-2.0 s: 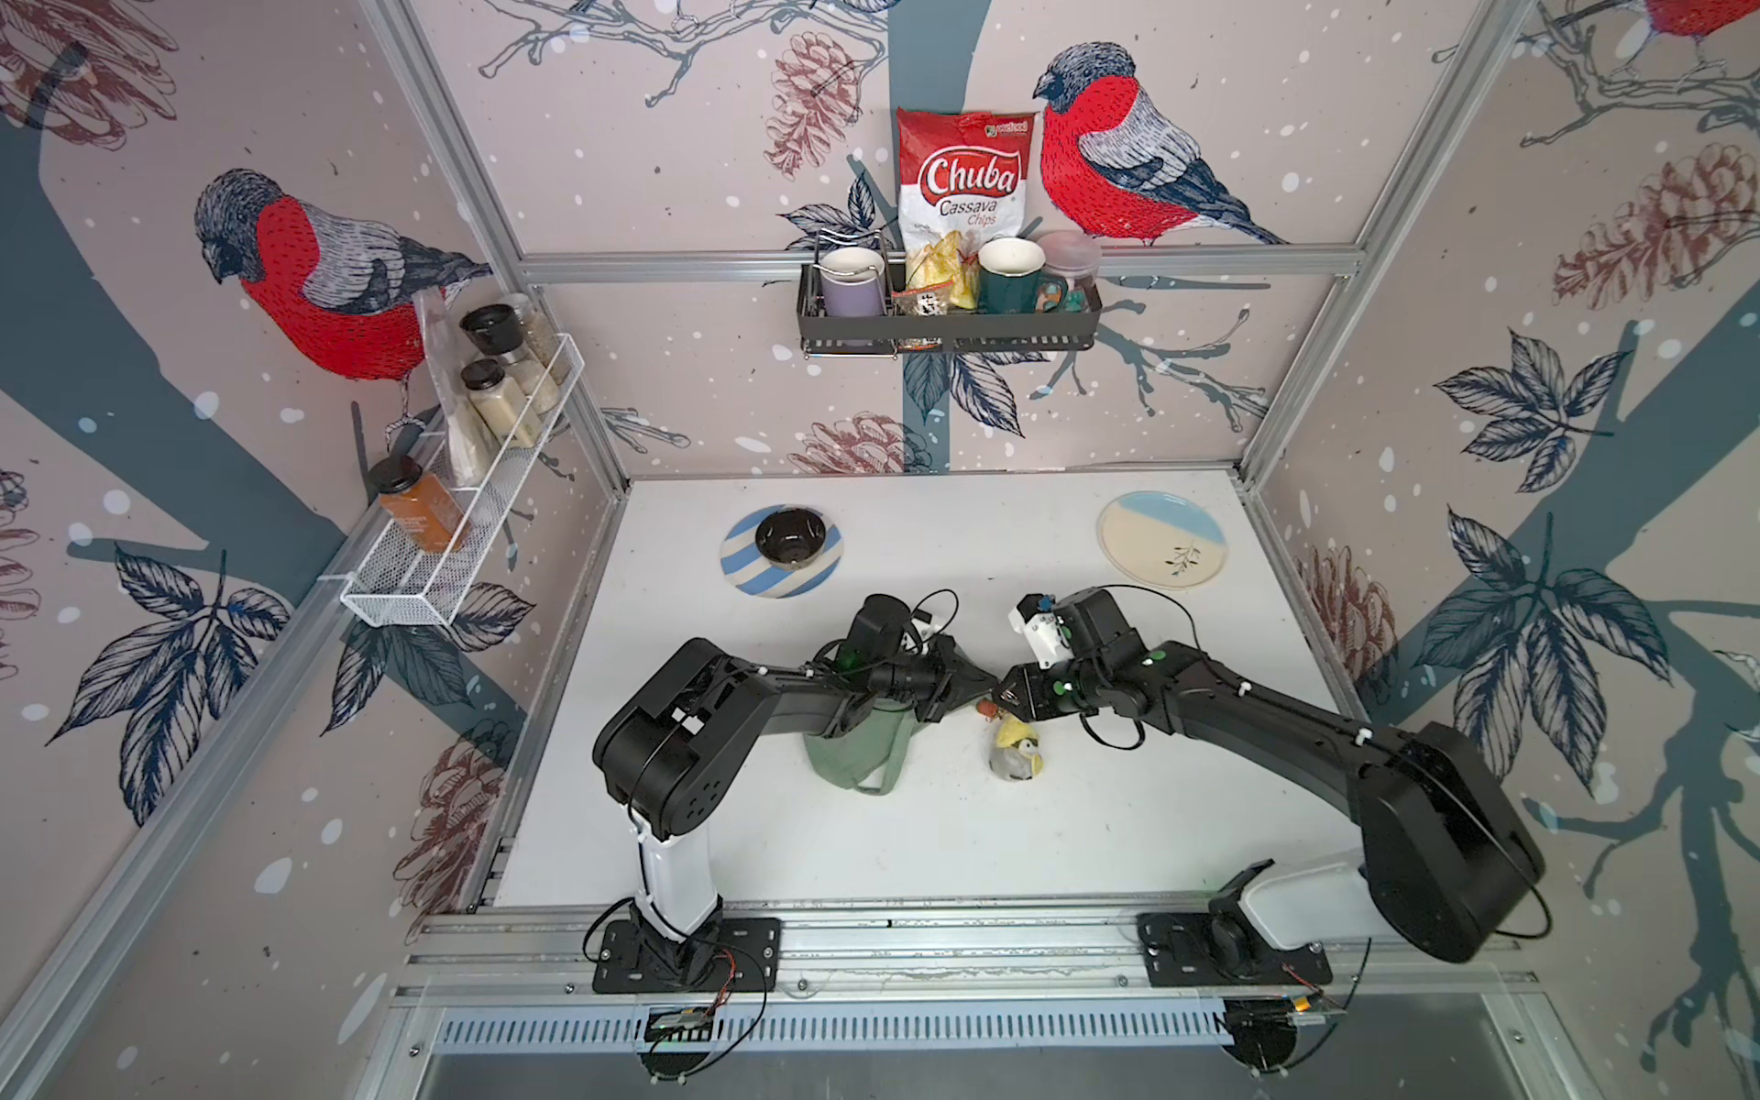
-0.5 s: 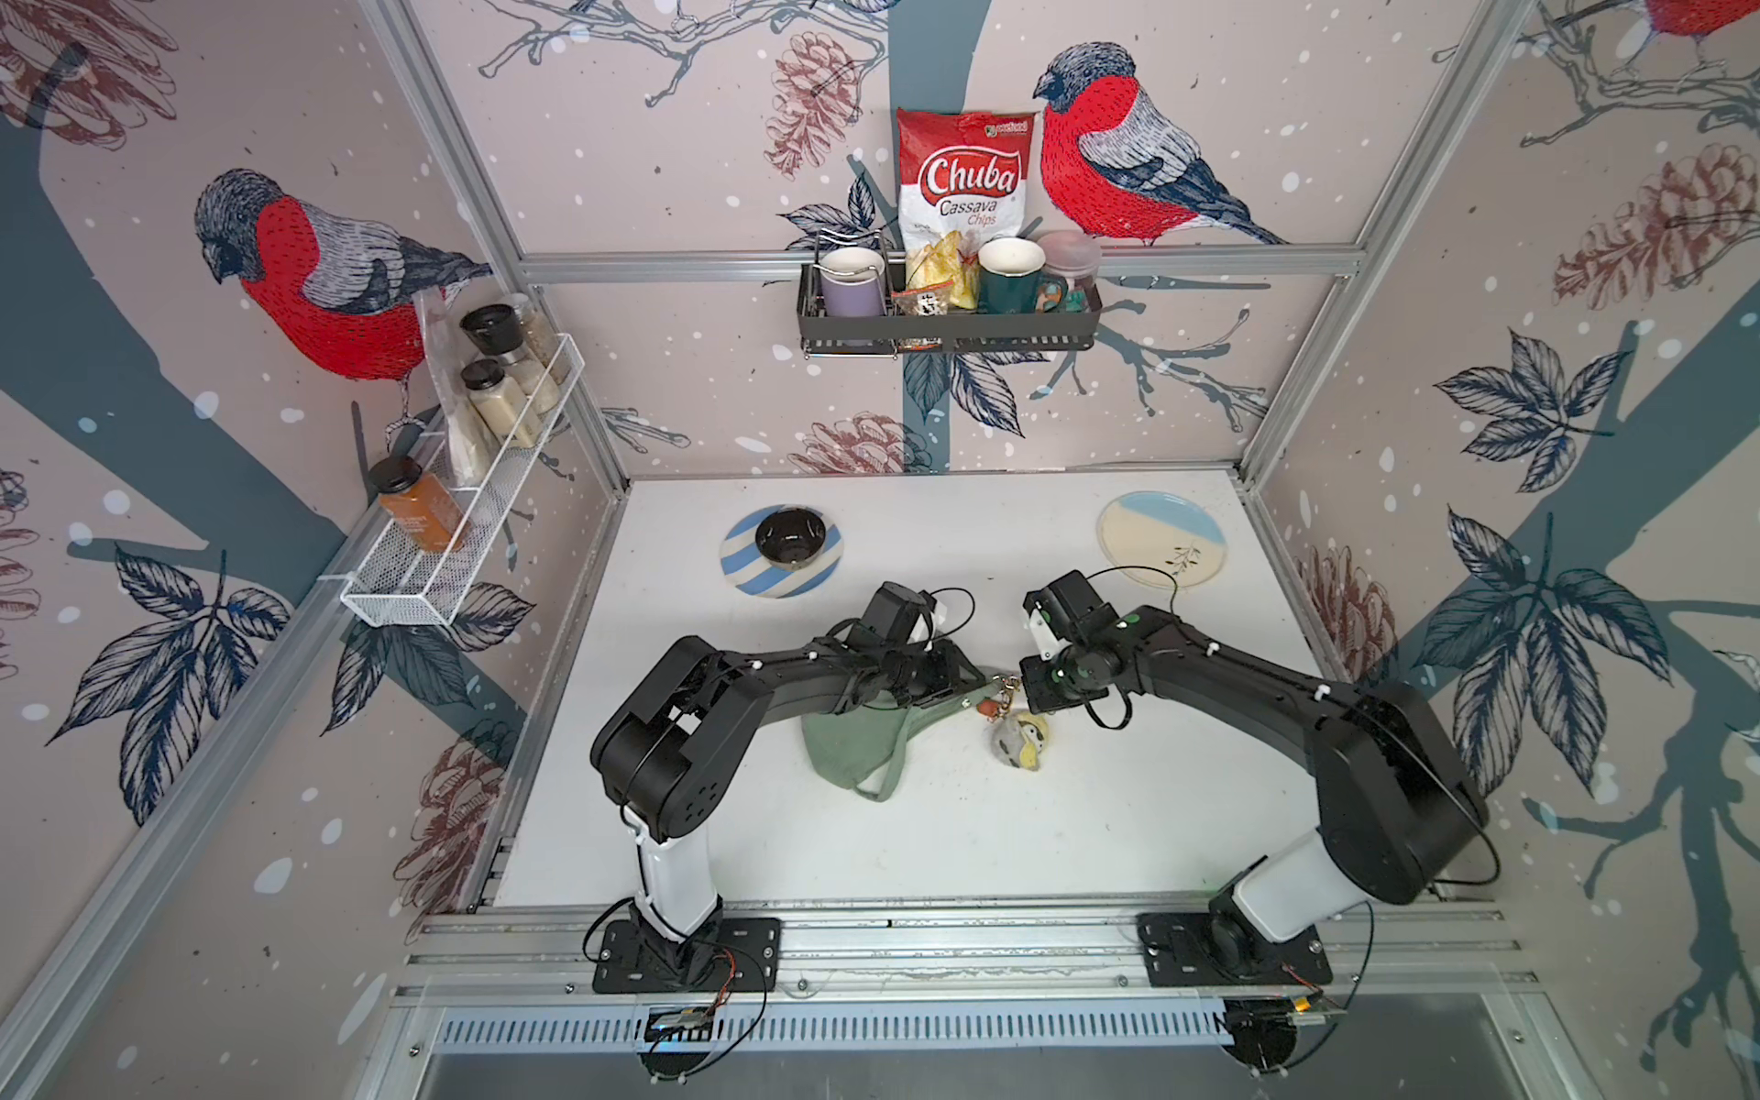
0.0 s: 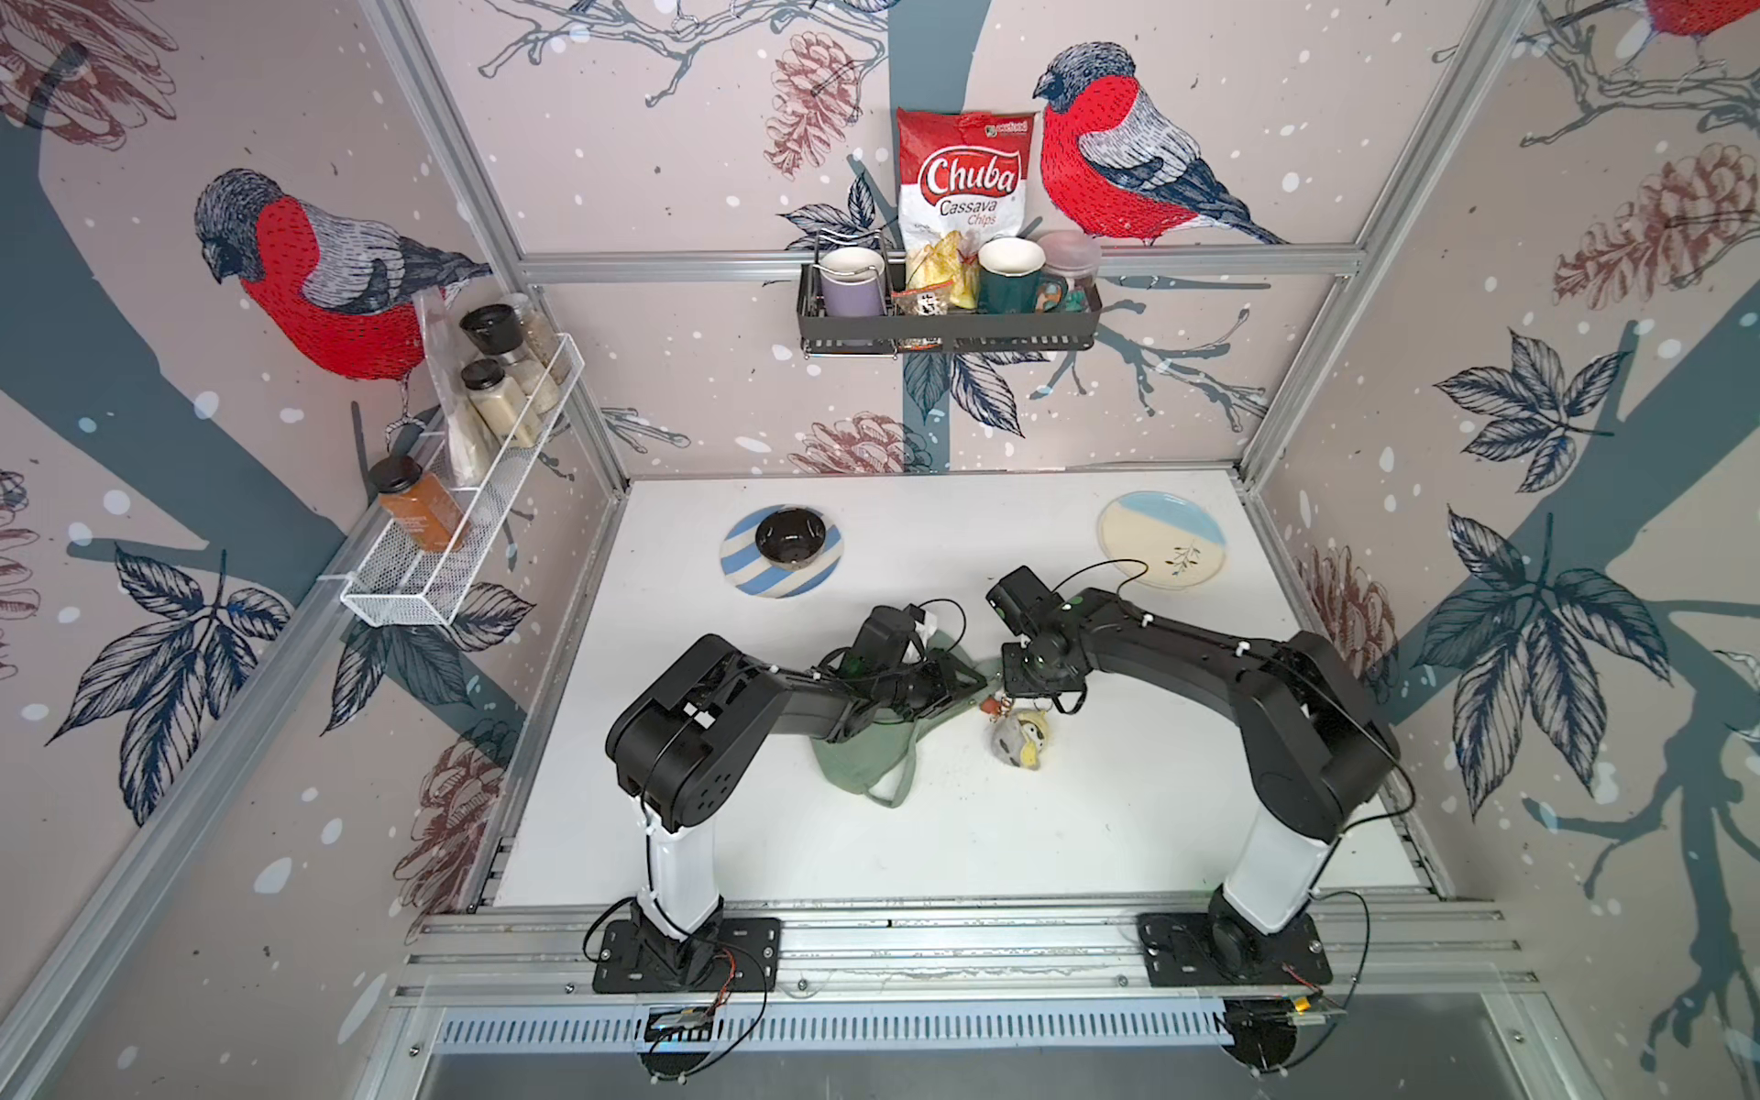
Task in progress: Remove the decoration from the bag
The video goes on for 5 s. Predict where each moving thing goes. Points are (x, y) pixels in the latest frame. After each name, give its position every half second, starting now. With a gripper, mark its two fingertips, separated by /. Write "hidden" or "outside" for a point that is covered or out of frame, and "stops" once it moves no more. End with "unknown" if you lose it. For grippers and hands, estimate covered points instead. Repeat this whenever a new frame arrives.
grey and yellow plush keychain: (1020, 737) (1023, 740) (1059, 709) (1095, 701) (1074, 713) (1065, 715) (1062, 713) (1059, 710) hidden hidden (1133, 701)
robot's left gripper: (972, 692)/(985, 684) (972, 692)/(981, 684) (943, 677)/(955, 668) (939, 661)/(956, 653) (1005, 647)/(1019, 634) (1014, 665)/(1026, 652) (1025, 667)/(1030, 662) (1029, 671)/(1031, 670) (1047, 640)/(1085, 630) (903, 701)/(952, 707) (812, 735)/(856, 743)
robot's right gripper: (1028, 684)/(1031, 684) (1016, 684)/(1019, 685) (1094, 673)/(1106, 675) (1059, 650)/(1117, 672) (1010, 670)/(1048, 671) (998, 677)/(1036, 668) (993, 686)/(1031, 676) (991, 666)/(1032, 661) (1104, 597)/(1150, 622) (1048, 694)/(1087, 702) (995, 718)/(1030, 717)

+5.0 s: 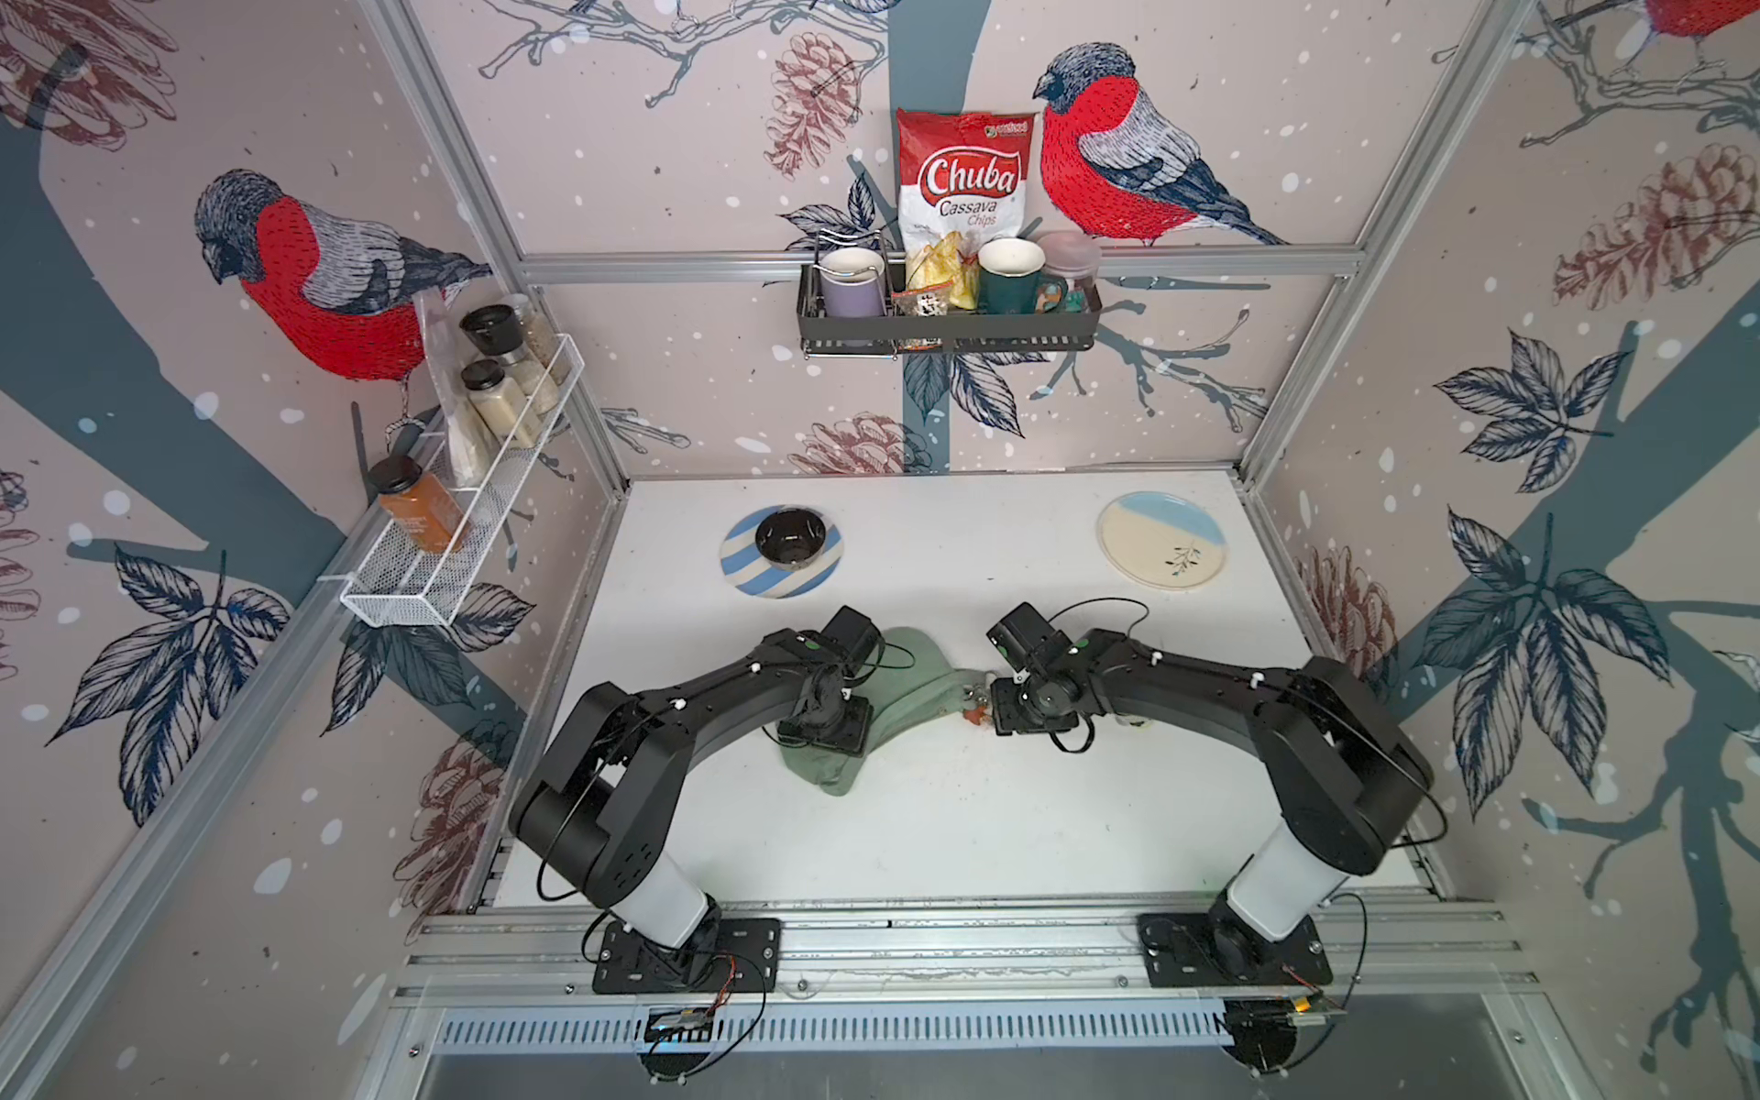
green fabric bag: (869, 704) (858, 698) (858, 705) (859, 705) (862, 695) (864, 685) (866, 679) (853, 691) (835, 720) (840, 746) (841, 756)
robot's left gripper: (812, 735)/(856, 743) (807, 679)/(855, 687) (888, 685)/(935, 700) (900, 697)/(911, 701) (897, 637)/(900, 638) (898, 637)/(900, 638) (904, 636)/(906, 637) (890, 636)/(893, 638) (858, 687)/(882, 692) (924, 697)/(941, 690) (945, 667)/(953, 645)
robot's right gripper: (995, 718)/(1030, 717) (1025, 744)/(1029, 744) (991, 706)/(1022, 710) (991, 685)/(997, 686) (1022, 682)/(1024, 682) (1006, 707)/(1030, 701) (962, 676)/(987, 657) (965, 664)/(968, 663) (984, 712)/(986, 709) (972, 706)/(974, 703) (965, 699)/(967, 696)

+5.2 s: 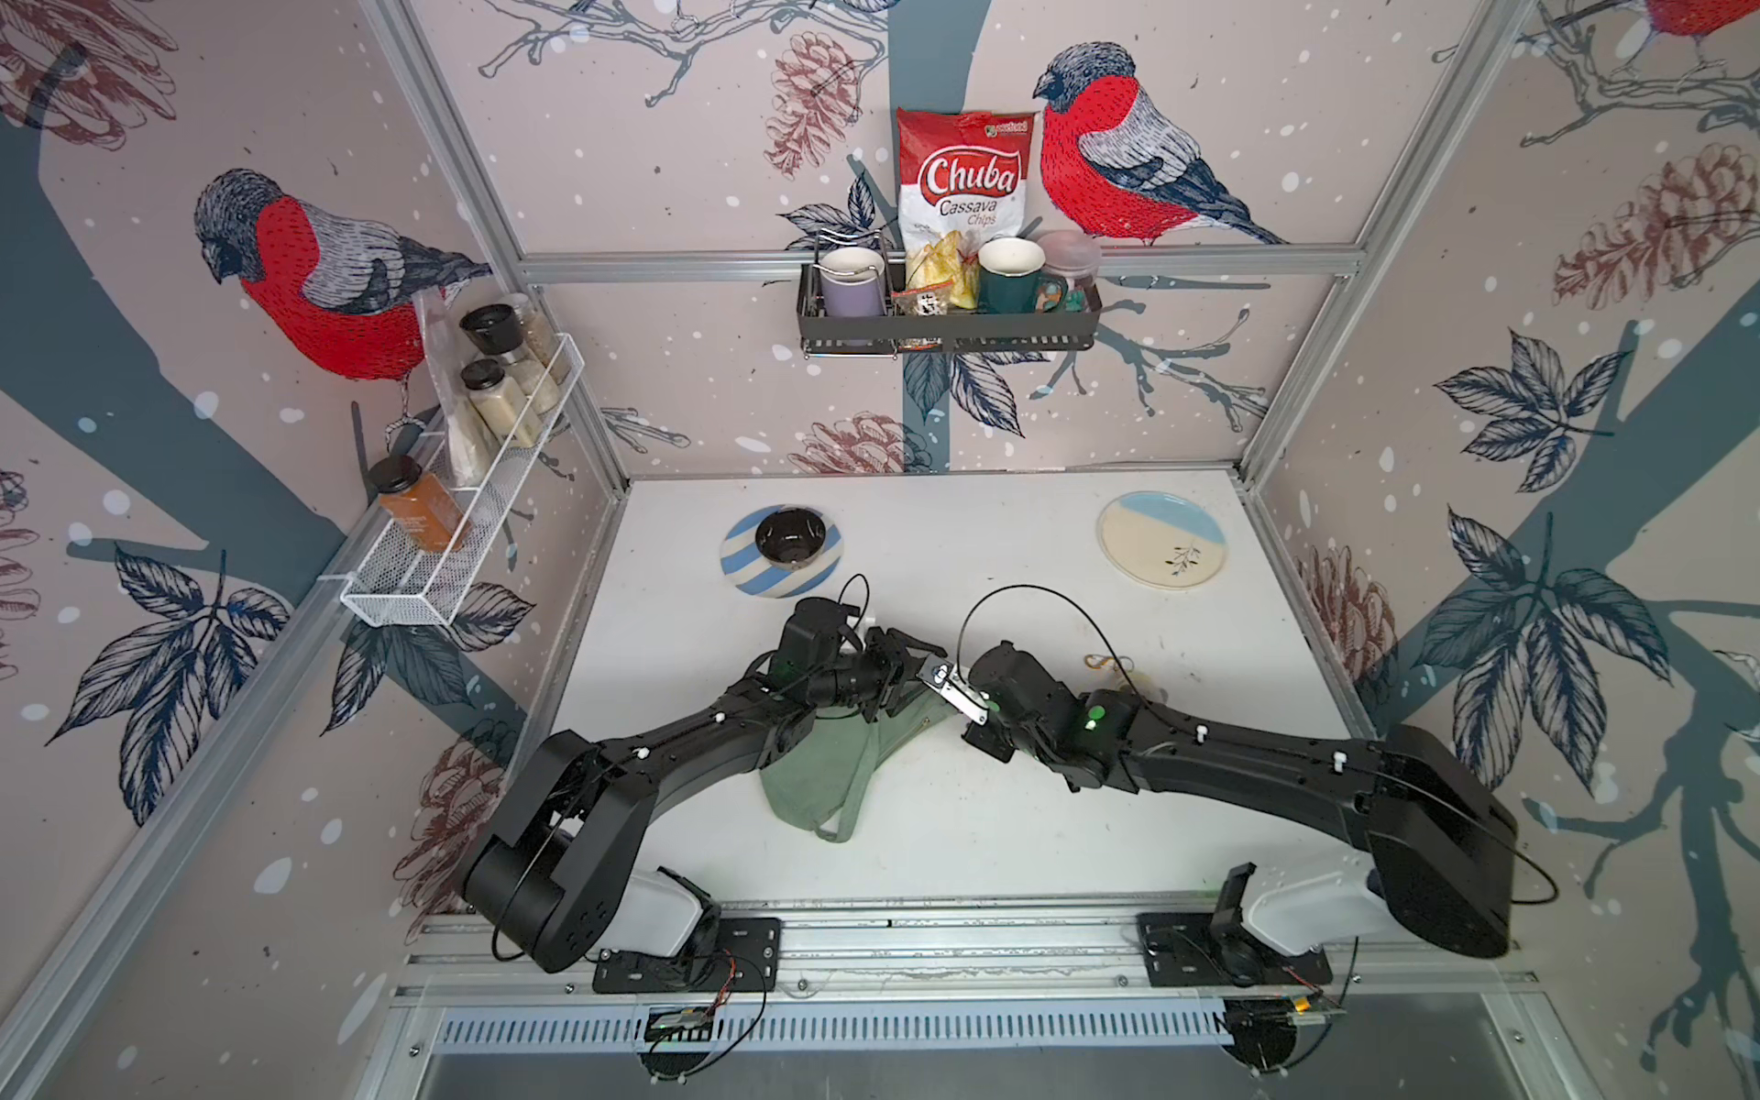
robot's left gripper: (935, 680)/(946, 655) (949, 682)/(956, 664) (949, 681)/(955, 657) (959, 671)/(959, 669) (955, 674)/(959, 657) (958, 693)/(961, 678) (958, 689)/(958, 687) (960, 670)/(960, 668) (940, 692)/(942, 691) (943, 707)/(944, 707) (949, 713)/(951, 712)
robot's right gripper: (967, 693)/(969, 690) (979, 697)/(981, 694) (965, 684)/(967, 681) (971, 683)/(974, 680) (966, 685)/(968, 682) (958, 677)/(960, 674) (961, 688)/(972, 672) (998, 687)/(1024, 657) (988, 697)/(1004, 671) (970, 719)/(984, 687) (960, 716)/(968, 695)

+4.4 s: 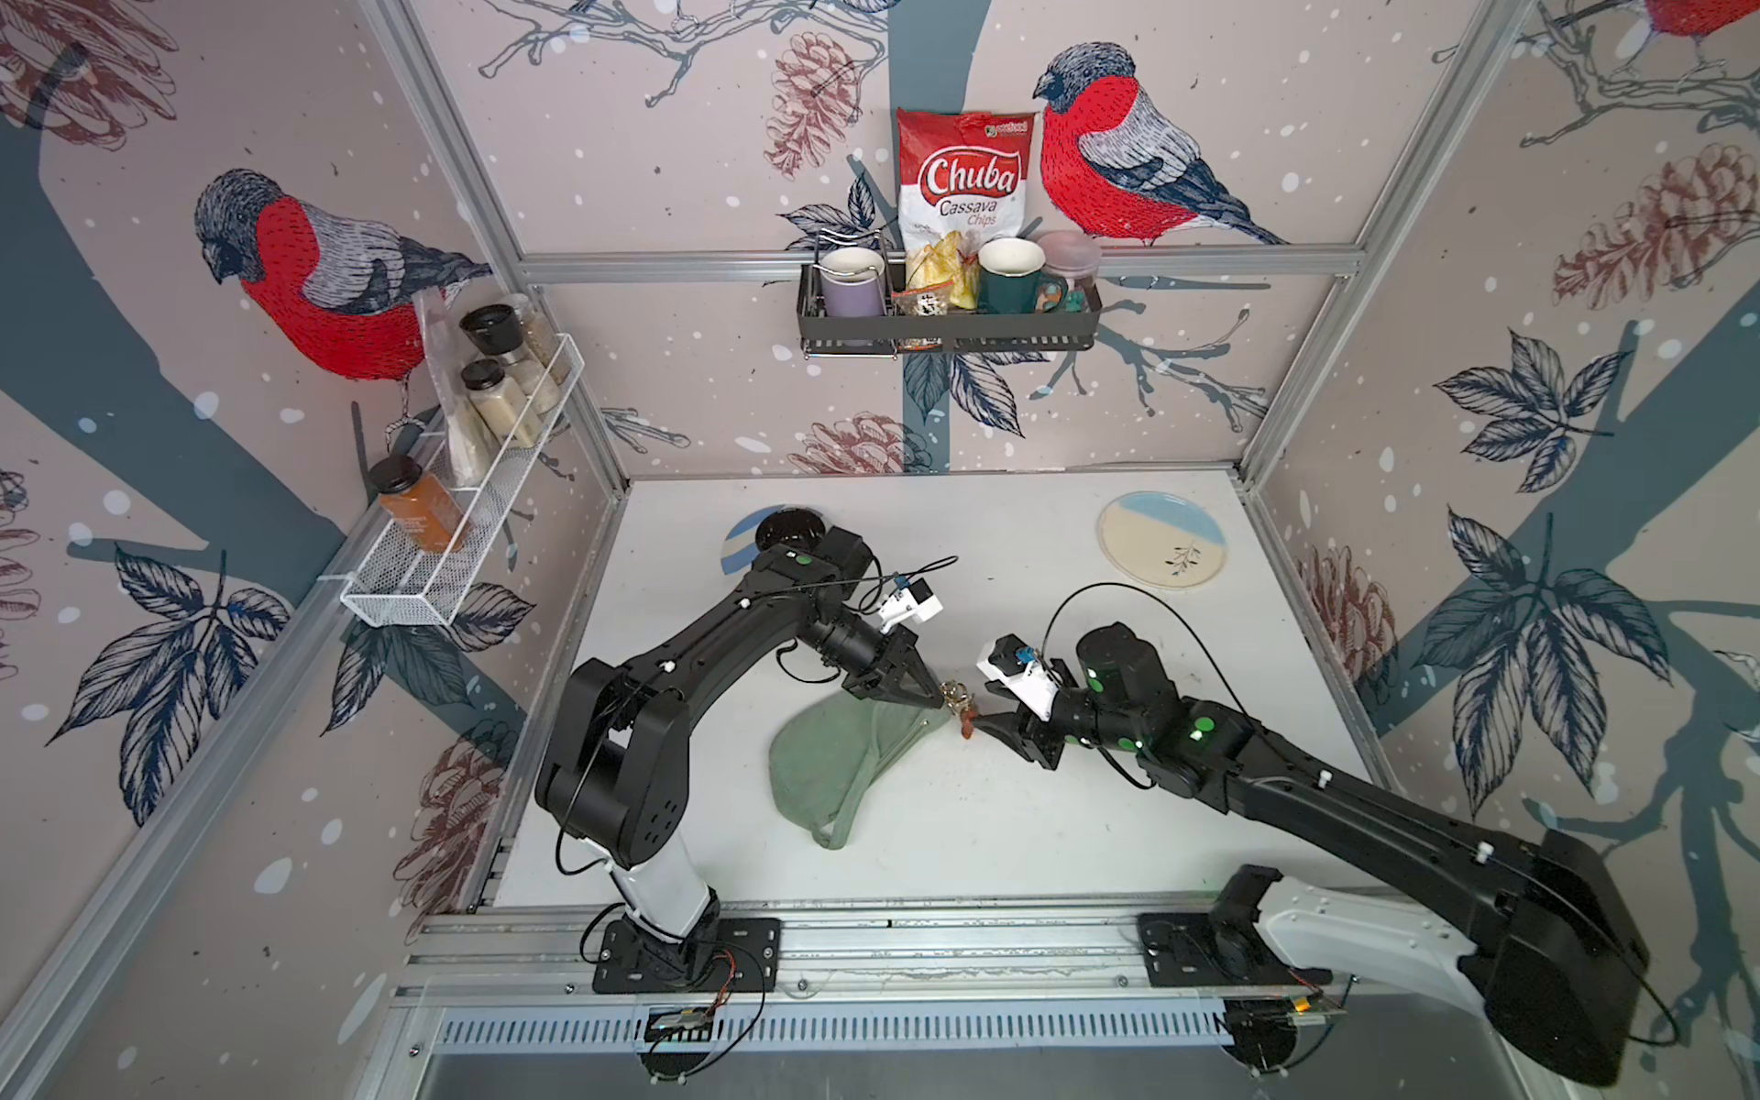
small red figurine keychain: (965, 712) (967, 731) (968, 744) (969, 737) (975, 739) stops
robot's left gripper: (940, 703)/(941, 703) (949, 712)/(950, 711) (952, 715)/(953, 715) (953, 715)/(954, 714) (954, 713)/(955, 712) (956, 709)/(957, 708) (930, 688)/(947, 683) (932, 686)/(957, 714) (966, 694)/(980, 720) (975, 706)/(977, 709) (952, 685)/(953, 686)

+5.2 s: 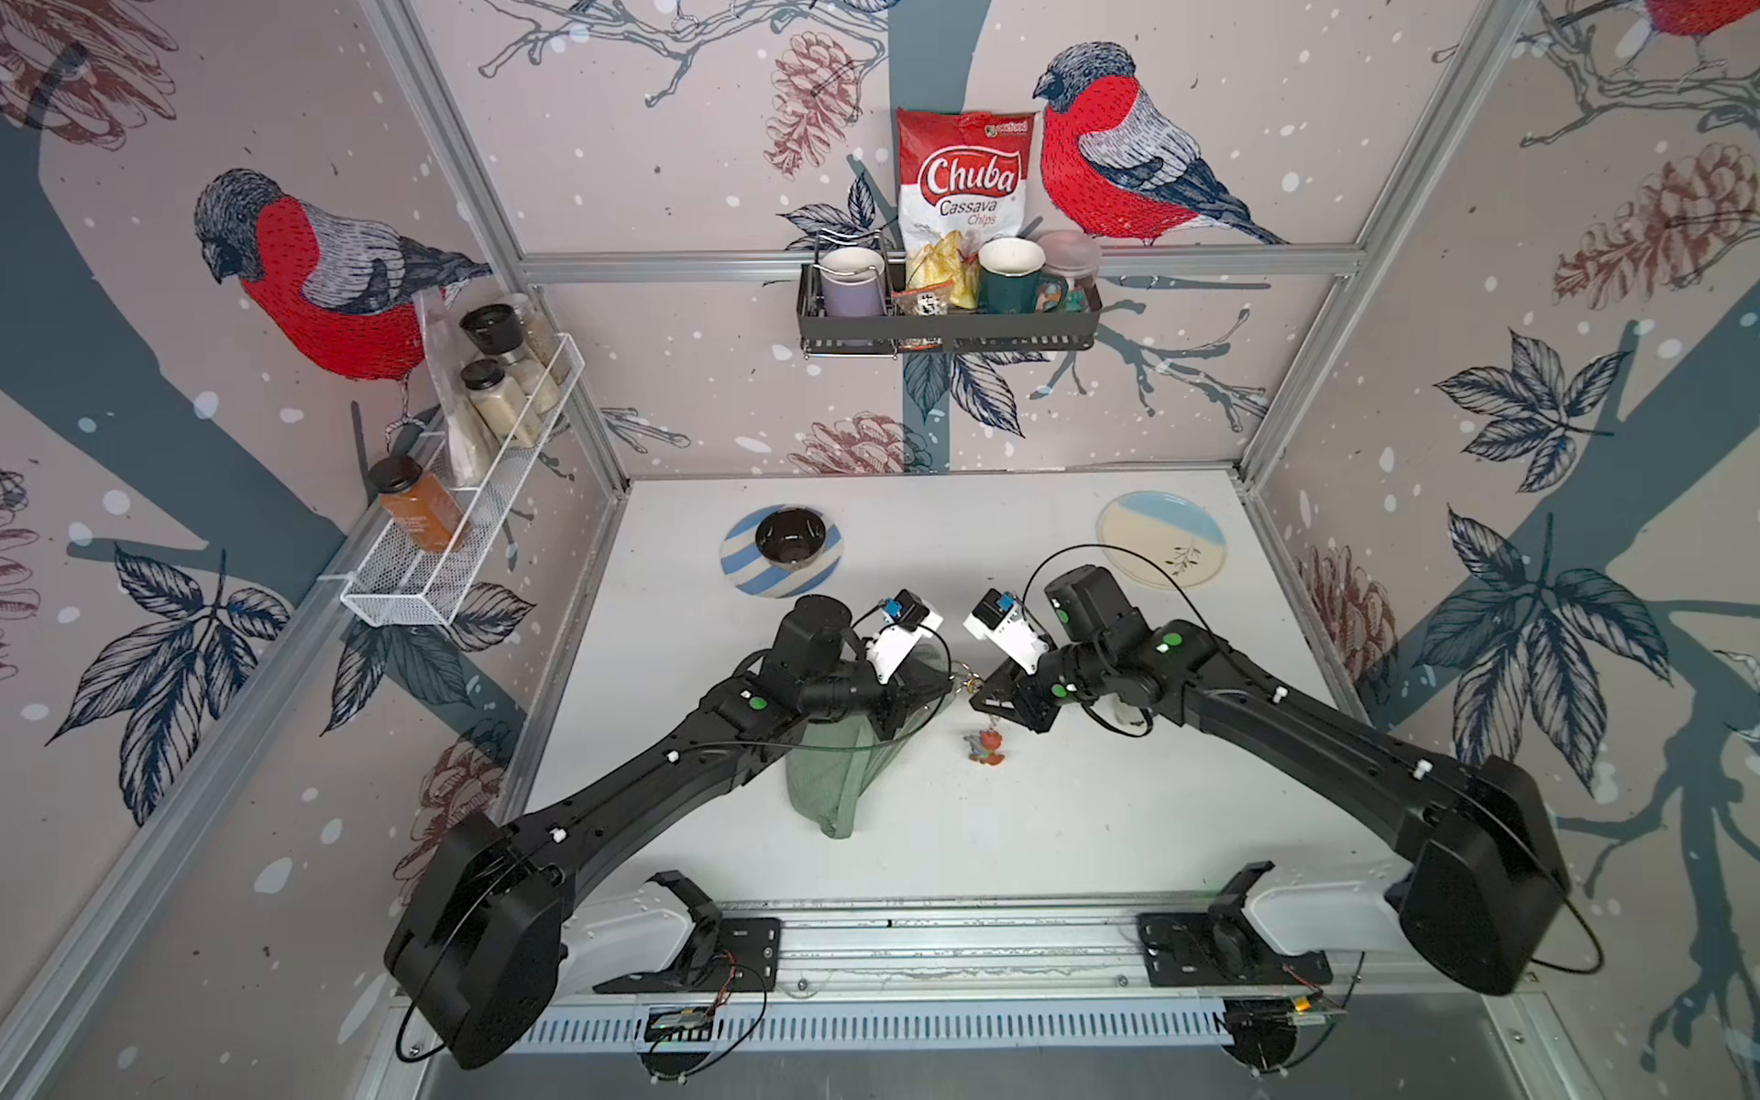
green fabric bag: (850, 748) (872, 742) (883, 740) stops
small red figurine keychain: (985, 737) (1000, 705) (998, 737) (1015, 720) (1006, 726) stops
robot's left gripper: (949, 684)/(950, 685) (948, 670)/(949, 671) (931, 675)/(944, 689) (953, 681)/(971, 699) (982, 689)/(996, 698) stops
robot's right gripper: (975, 702)/(981, 693) (980, 671)/(985, 668) (990, 687)/(992, 686) (994, 689)/(995, 689) (995, 684)/(997, 684) (998, 683)/(1000, 683) (996, 681)/(998, 681) (1004, 675)/(1023, 675) (997, 713)/(1016, 690) stops

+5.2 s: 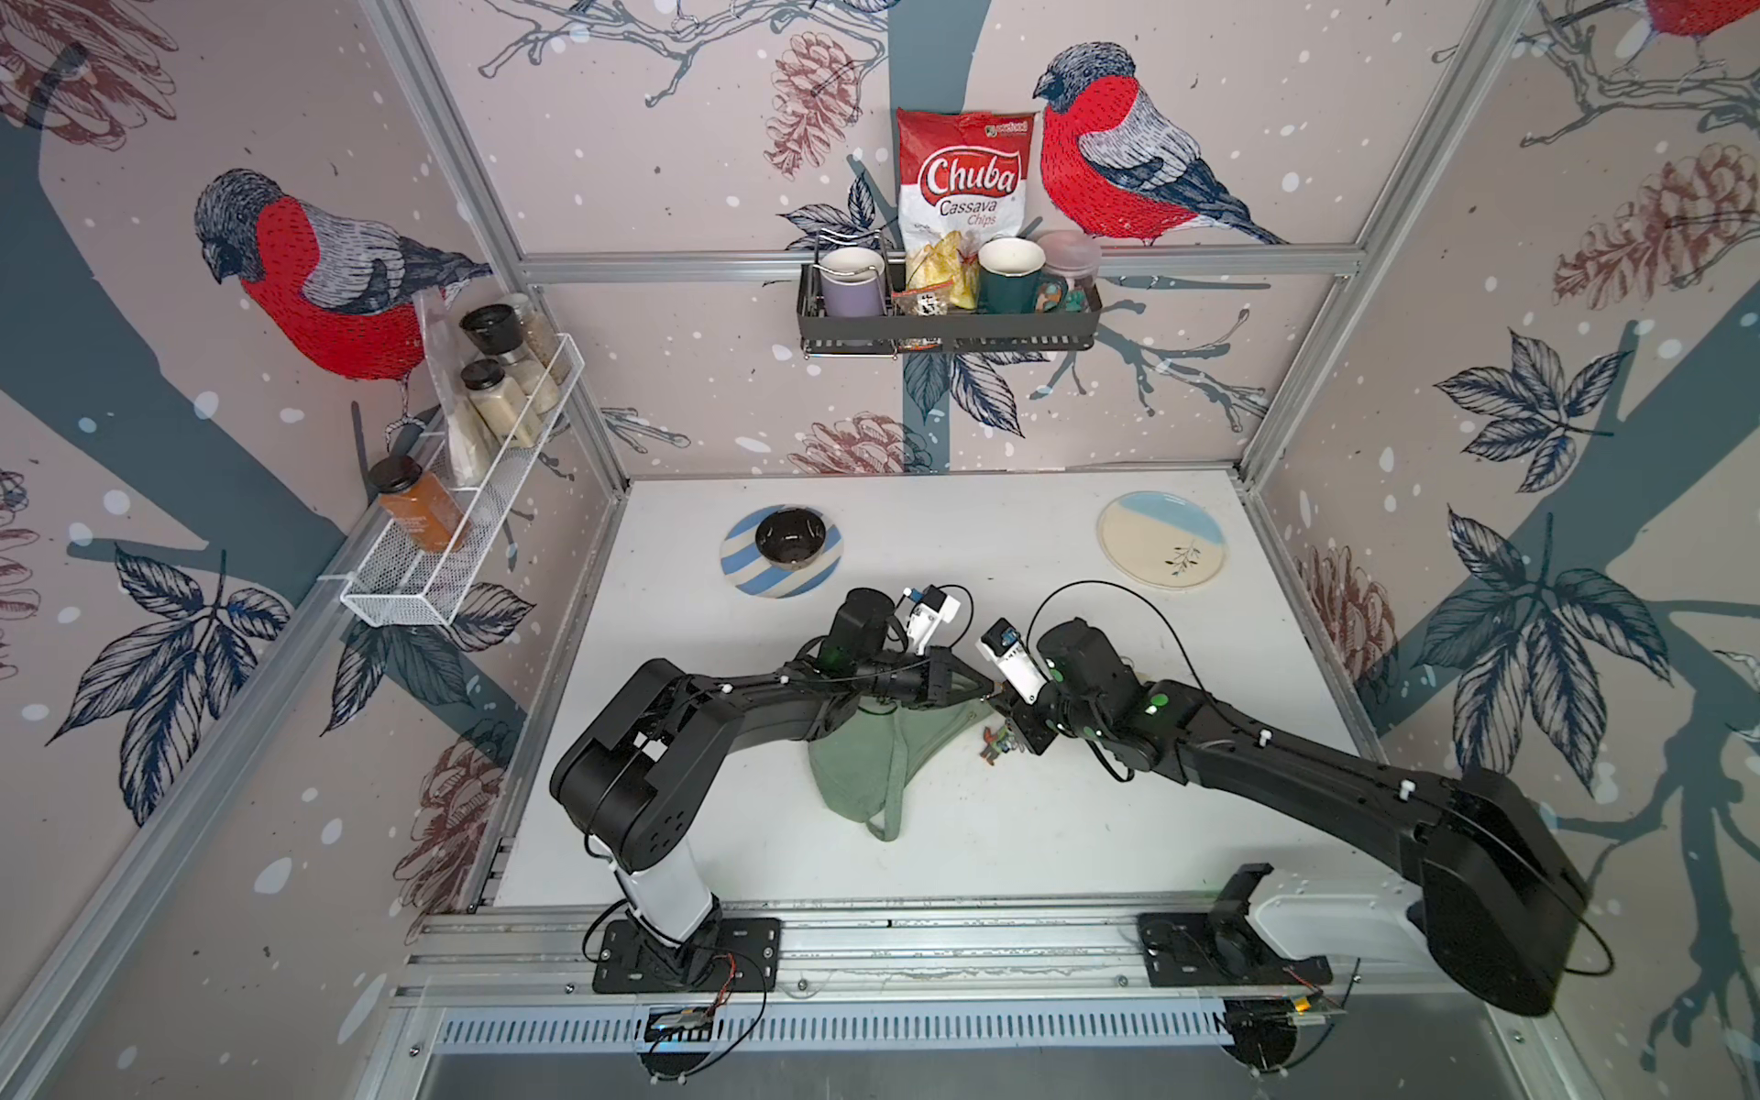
robot's right gripper: (992, 702)/(1005, 688) (999, 704)/(1014, 689) (996, 703)/(1011, 687) (997, 695)/(1008, 685) (1004, 687)/(1026, 672) (1002, 688)/(1023, 671) (1000, 694)/(1017, 676) (996, 698)/(1006, 685) (996, 694)/(1002, 687) (997, 672)/(1001, 669) (993, 665)/(996, 664)

